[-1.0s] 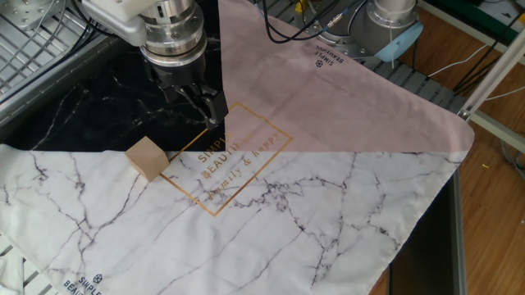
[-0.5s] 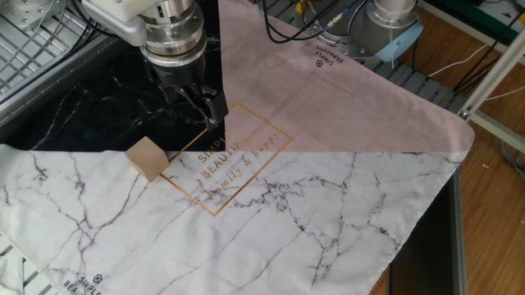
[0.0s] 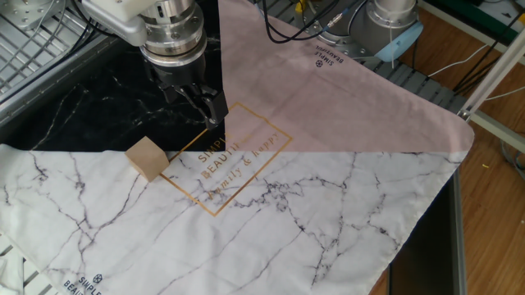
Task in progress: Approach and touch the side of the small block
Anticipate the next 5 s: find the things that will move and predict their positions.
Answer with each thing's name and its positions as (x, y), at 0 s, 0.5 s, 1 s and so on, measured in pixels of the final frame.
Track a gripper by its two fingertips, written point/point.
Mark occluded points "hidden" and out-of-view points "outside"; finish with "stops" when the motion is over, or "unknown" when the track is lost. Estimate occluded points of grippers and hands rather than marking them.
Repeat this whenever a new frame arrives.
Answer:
black two-finger gripper: (210, 128)/(215, 125) (170, 133)/(175, 132) (139, 134)/(144, 133) (139, 137)/(144, 136) (148, 134)/(153, 132) (151, 135)/(156, 134) (153, 144)/(157, 143) (155, 143)/(159, 142) (148, 140)/(153, 138) (122, 130)/(126, 129) (119, 134)/(123, 133)

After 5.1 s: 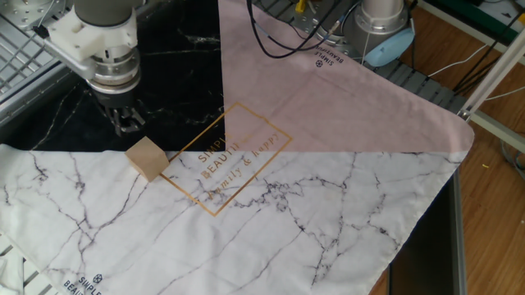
small wooden block: (148, 159) (148, 159) (148, 159) (148, 160) (151, 162) (154, 163) (157, 164) (157, 165) (155, 163) stops
black two-finger gripper: (118, 135)/(122, 134) (122, 143)/(126, 141) (125, 146)/(129, 145) (129, 149)/(133, 147) (132, 150)/(136, 148) (137, 152)/(141, 149) (141, 153)/(145, 151) (142, 154)/(146, 151) (136, 150)/(140, 148) (119, 141)/(124, 139) (115, 141)/(119, 139)

